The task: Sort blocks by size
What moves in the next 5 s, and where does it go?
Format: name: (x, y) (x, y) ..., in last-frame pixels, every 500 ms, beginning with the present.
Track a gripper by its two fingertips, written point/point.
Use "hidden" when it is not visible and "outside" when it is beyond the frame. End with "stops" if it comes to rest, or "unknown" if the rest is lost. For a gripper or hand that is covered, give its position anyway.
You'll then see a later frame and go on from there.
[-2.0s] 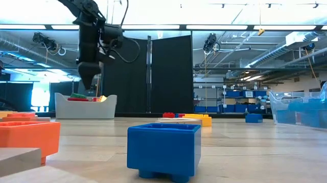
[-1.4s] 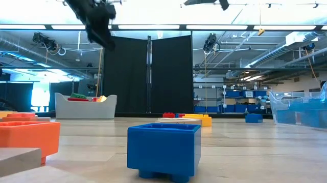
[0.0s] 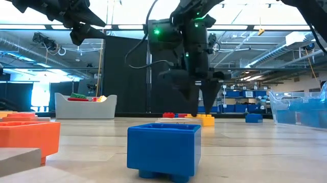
large yellow toy brick: (200, 120) (200, 120) (199, 120) (199, 120) (196, 108) (200, 48) (176, 21) (173, 23) (172, 25) (172, 28) (159, 34)
robot's left gripper: (106, 37)/(106, 26) (106, 37)/(105, 25) (106, 37)/(105, 25) (107, 35)/(106, 23) (111, 27)/(110, 14) (120, 23)/(121, 10) (142, 28)/(144, 13) (158, 28)/(160, 13) (170, 30)/(175, 16) (175, 26)/(177, 20) (170, 28)/(172, 23)
robot's right gripper: (195, 116)/(208, 114) (197, 108)/(209, 106) (204, 120)/(218, 116) (197, 128)/(211, 126) (201, 124)/(208, 122) (205, 55)/(211, 57) (177, 29)/(183, 30) (171, 30)/(177, 32) (171, 32)/(177, 34) (172, 34)/(179, 35) (186, 42)/(196, 46)

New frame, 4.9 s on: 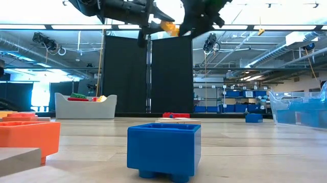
large yellow toy brick: (170, 28) (115, 60) (104, 79) (101, 91) (96, 95) (92, 98) stops
robot's left gripper: (173, 26)/(175, 20) (123, 58)/(126, 56) (109, 79)/(113, 78) (106, 95)/(109, 94) (104, 95)/(111, 95) (102, 96)/(109, 95) (102, 96)/(109, 95) (102, 96)/(110, 95) (102, 96)/(110, 95) (102, 96)/(109, 95) (106, 94)/(113, 93)
robot's right gripper: (179, 37)/(188, 40) (197, 48)/(209, 53) (182, 37)/(196, 47) (179, 34)/(192, 44) (182, 56)/(192, 65) (212, 73)/(216, 83) (226, 91)/(228, 98) stops

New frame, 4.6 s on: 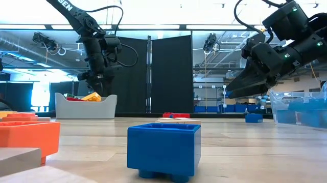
plain wooden block: hidden hidden hidden hidden hidden hidden hidden hidden hidden (43, 52) (1, 20)
robot's left gripper: (102, 96)/(109, 95) (106, 94)/(114, 93) (123, 75)/(130, 73) (119, 42)/(126, 36) (74, 50)/(85, 44) (41, 59)/(53, 56) (13, 90)/(34, 91) (7, 119)/(30, 119) (19, 117)/(24, 117) (59, 48)/(62, 47) outside
robot's right gripper: (226, 90)/(228, 97) (226, 90)/(228, 97) (226, 90)/(228, 97) (225, 90)/(227, 97) (225, 89)/(227, 97) (225, 89)/(227, 97) (224, 88)/(228, 97) (224, 88)/(228, 98) (224, 88)/(228, 97) (221, 81)/(224, 91) (214, 66)/(216, 77)

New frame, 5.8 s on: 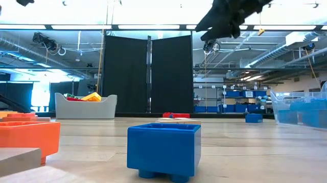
small red toy brick: (181, 116) (181, 116) (181, 116) (181, 116) (181, 116) (186, 107) (211, 57) (265, 40) hidden hidden hidden
robot's left gripper: outside (61, 48)/(49, 38) (71, 70)/(56, 59) (71, 64)/(62, 54) (79, 50)/(73, 41) (85, 49)/(80, 41) (102, 31)/(99, 22) (112, 34)/(111, 25) (120, 40)/(121, 31) (122, 40)/(122, 30) (123, 38)/(123, 29)
robot's right gripper: (195, 32)/(201, 40) (182, 48)/(193, 56) (185, 85)/(201, 89) (172, 90)/(187, 94) (169, 119)/(186, 119) (177, 120)/(185, 119) (201, 64)/(209, 65) (254, 45)/(262, 45) (322, 71)/outside outside outside

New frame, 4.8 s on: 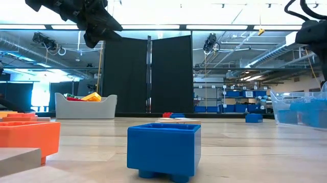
long wooden block: (36, 120) (36, 120) (36, 120) (36, 120) (36, 120) (36, 120) (36, 120) (36, 120) (36, 120) (35, 120) (56, 70)
orange toy brick: (20, 119) (20, 119) (20, 119) (20, 119) (20, 119) (20, 119) (20, 119) (20, 119) (13, 119) stops
robot's left gripper: (122, 40)/(122, 30) (109, 45)/(109, 38) (89, 68)/(90, 61) (86, 90)/(83, 84) (52, 94)/(31, 91) (64, 97)/(34, 101) (56, 103)/(47, 110) (54, 109)/(50, 112) (39, 123)/(29, 128) (36, 125)/(33, 126) (66, 77)/(69, 76)
robot's right gripper: outside outside (319, 83)/outside (320, 83)/outside (319, 83)/outside (313, 82)/outside (314, 82)/outside (311, 81)/outside (311, 81)/outside (311, 81)/outside (309, 79)/(325, 84)

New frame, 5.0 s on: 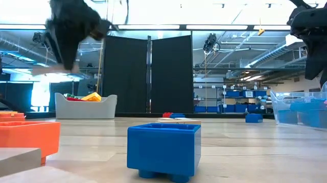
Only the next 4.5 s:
long wooden block: (56, 70) (1, 35) hidden hidden hidden hidden hidden hidden hidden hidden
robot's left gripper: (66, 77)/(69, 76) outside outside (16, 50)/(22, 43) (76, 62)/(76, 58) (90, 66)/(85, 64) (92, 67)/(86, 65) (94, 66)/(90, 65) (99, 65)/(96, 63) (106, 64)/(106, 60)
robot's right gripper: (309, 79)/(325, 84) (304, 79)/(315, 83) (298, 76)/(306, 82) (304, 59)/(313, 67) outside outside outside outside outside outside

